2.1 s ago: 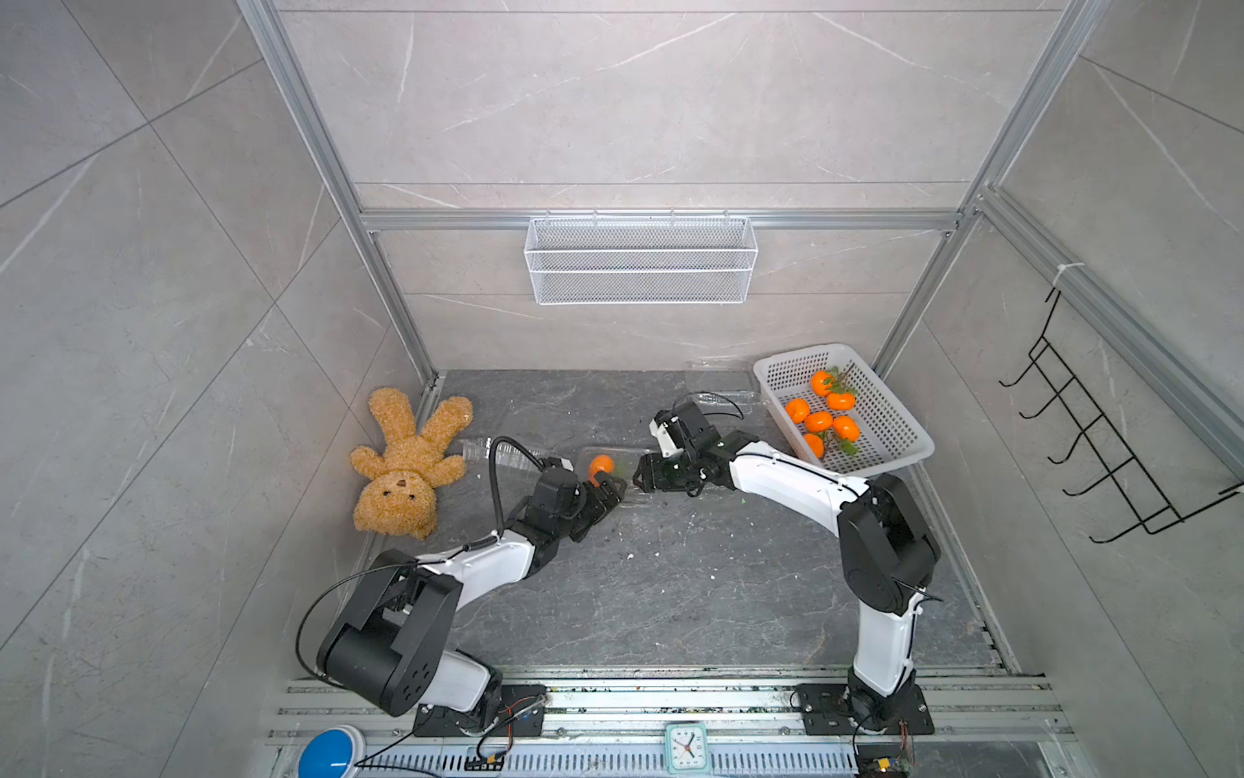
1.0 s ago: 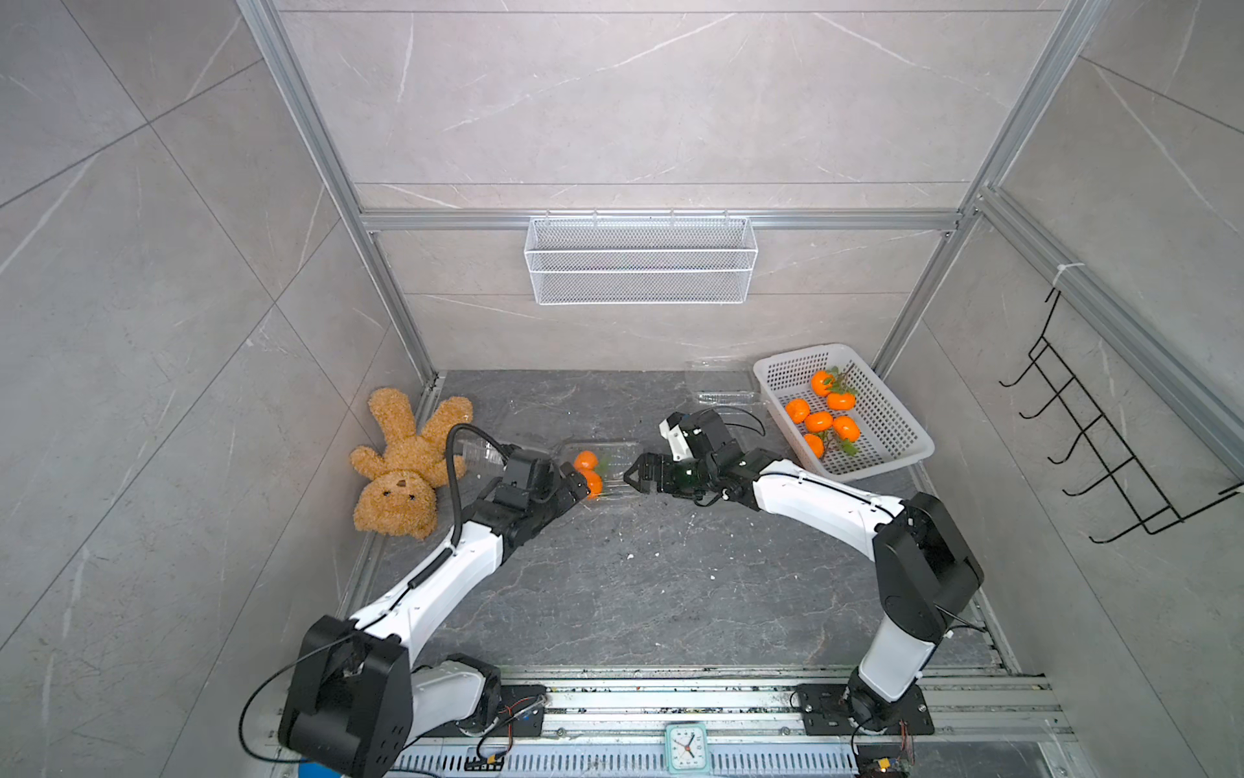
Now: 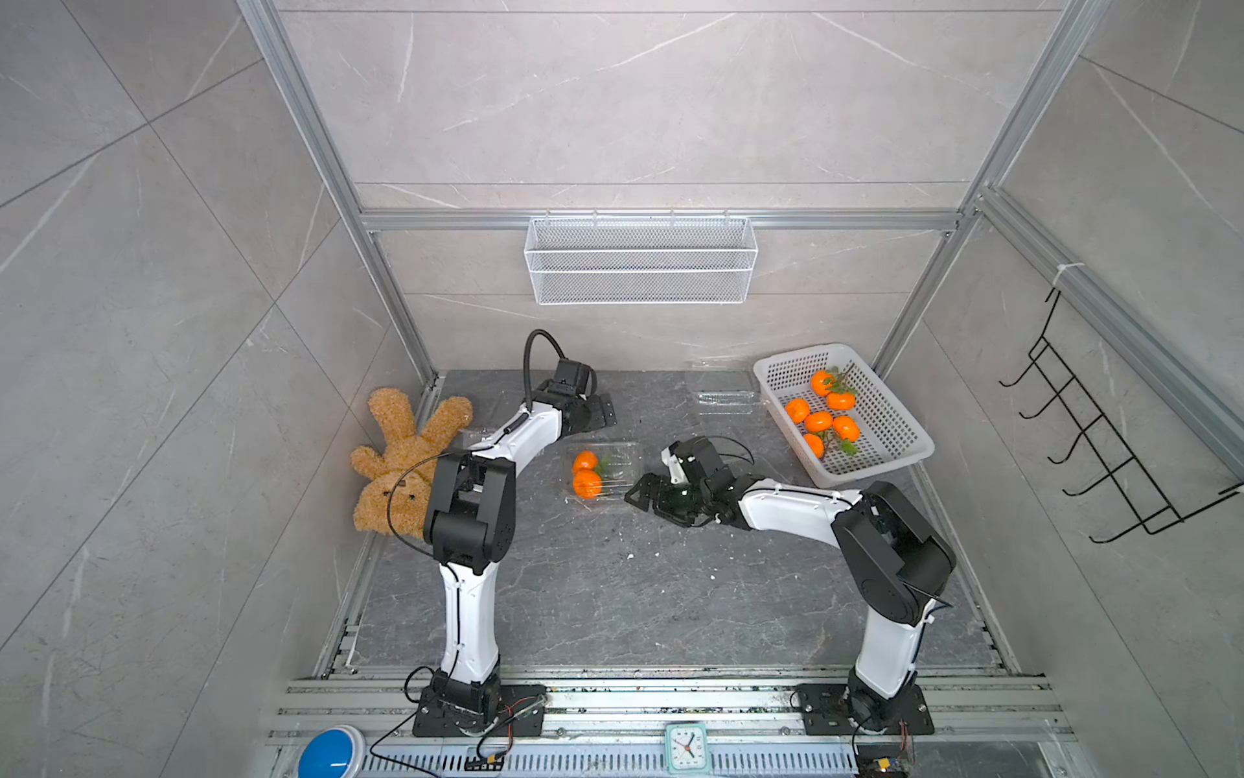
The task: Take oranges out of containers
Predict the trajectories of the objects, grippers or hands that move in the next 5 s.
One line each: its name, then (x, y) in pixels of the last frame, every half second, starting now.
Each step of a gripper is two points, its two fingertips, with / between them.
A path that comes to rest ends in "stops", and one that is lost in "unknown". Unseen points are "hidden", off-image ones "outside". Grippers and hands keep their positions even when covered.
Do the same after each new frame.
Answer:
pair of oranges on a leafy stem: (587, 475) (593, 504) (601, 525) (602, 518) (613, 510) stops
clear plastic clamshell container: (604, 471) (606, 498) (612, 515) (612, 508) stops
robot's left gripper: (572, 424)/(611, 414) (579, 465)/(618, 454) (578, 481)/(617, 465) (573, 495)/(612, 479) (576, 481)/(612, 460) (579, 488)/(615, 467) (579, 494)/(614, 473) (582, 494)/(616, 472) (582, 494)/(615, 471) (582, 490)/(614, 466) (580, 478)/(610, 454)
robot's right gripper: (626, 498)/(655, 510) (627, 462)/(650, 475) (648, 483)/(682, 501) (613, 526)/(645, 546) (625, 488)/(654, 512) (626, 494)/(650, 516) (628, 499)/(647, 521) (624, 507)/(641, 527) (617, 508)/(630, 528) (597, 520)/(608, 537) (590, 511)/(596, 527)

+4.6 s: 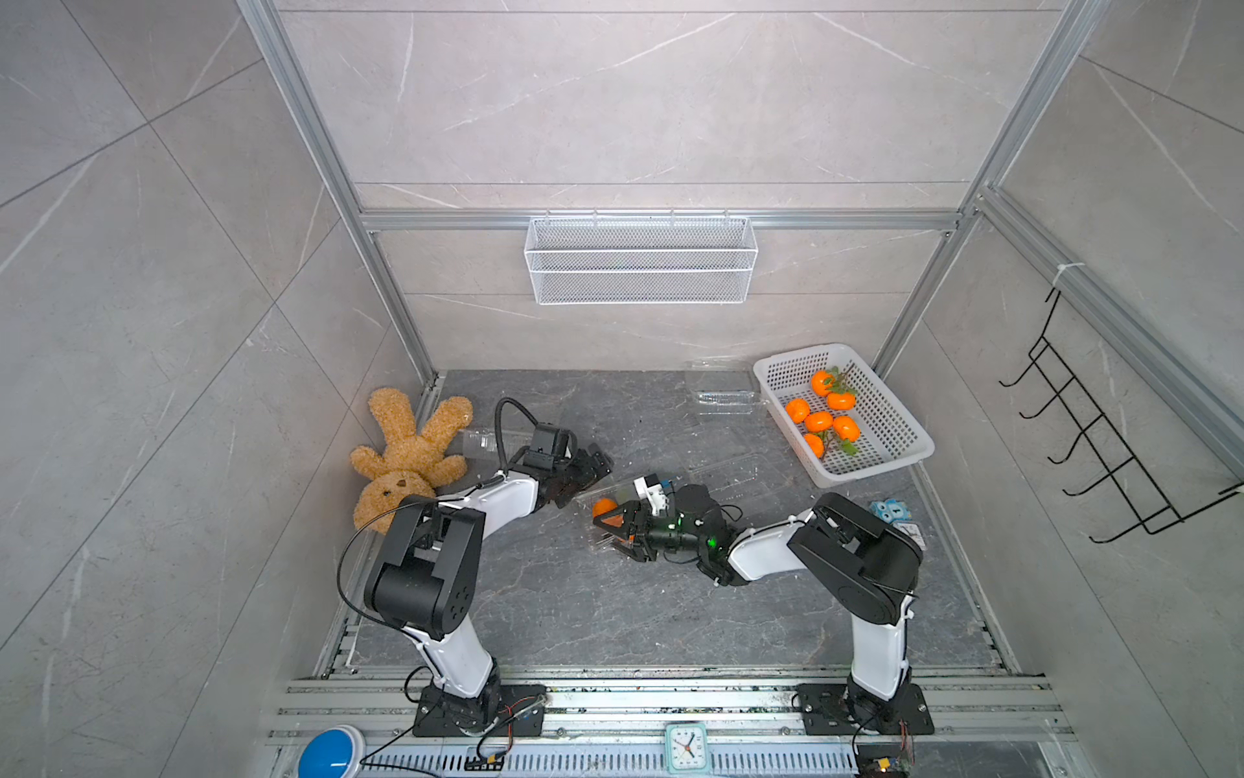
pair of oranges on a leafy stem: (616, 517) (610, 514) (607, 524) (608, 520) (612, 521) (610, 521) (614, 519) (608, 513) (656, 442) (755, 397) (822, 398)
clear plastic clamshell container: (620, 508) (614, 504) (610, 510) (600, 497) (595, 490) (599, 498) (606, 510) (601, 506) stops
robot's left gripper: (582, 487)/(613, 463) (581, 478)/(611, 453) (595, 490)/(623, 463) (574, 454)/(602, 426) (530, 429)/(564, 398) (565, 496)/(598, 467) (568, 506)/(600, 477) (565, 507)/(596, 478) (608, 468)/(645, 445) (675, 440)/(716, 424) (700, 444)/(742, 429)
robot's right gripper: (593, 521)/(603, 538) (590, 506)/(594, 522) (579, 498)/(579, 510) (593, 487)/(605, 501) (599, 481)/(629, 484) (609, 523)/(642, 511) (617, 534)/(648, 516) (614, 526)/(641, 510) (650, 442)/(680, 436) (766, 395)/(794, 405) (820, 406)/(844, 422)

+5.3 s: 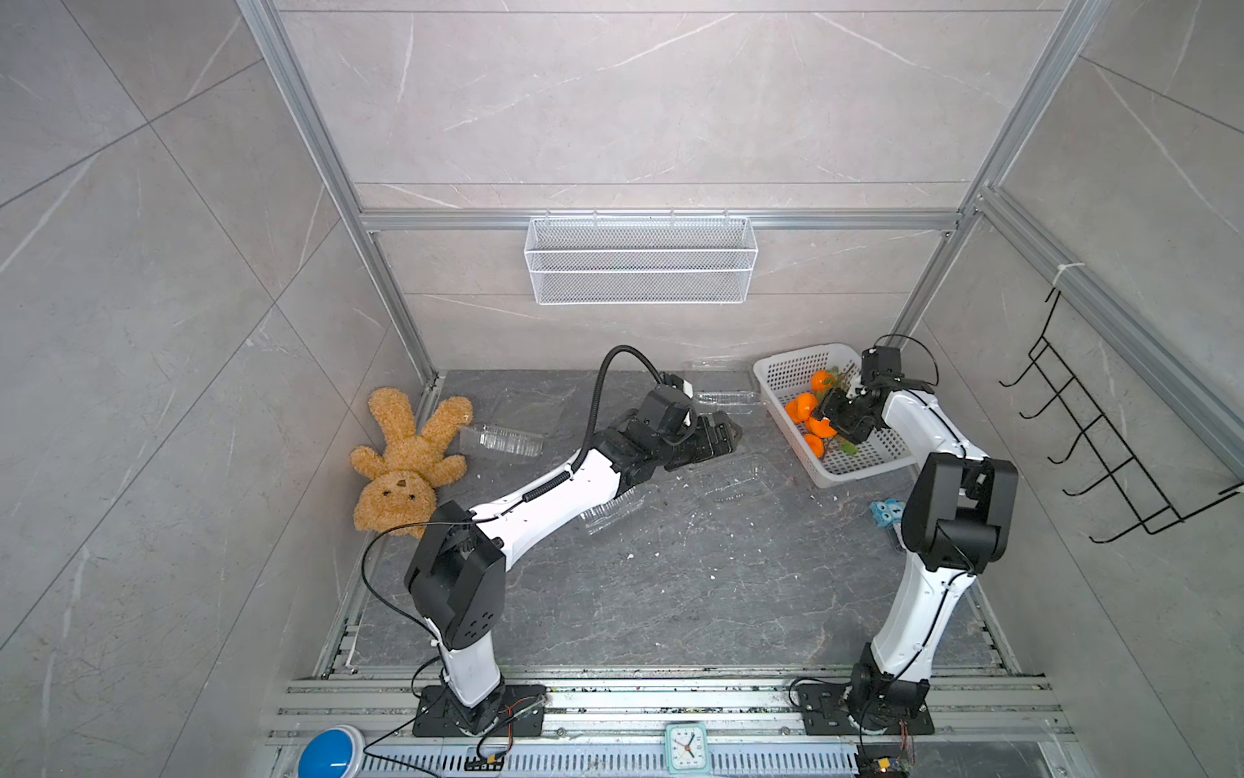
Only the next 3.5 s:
robot's left gripper: (698, 446)/(740, 432) (665, 447)/(709, 434) (468, 481)/(516, 455) (421, 532)/(469, 507) (439, 507)/(487, 490) (457, 495)/(506, 485) (462, 501)/(510, 493) (459, 492)/(507, 483)
robot's right gripper: (812, 414)/(836, 430) (805, 385)/(839, 411) (812, 416)/(857, 439) (804, 484)/(855, 497) (799, 485)/(851, 492) (796, 478)/(847, 484) stops

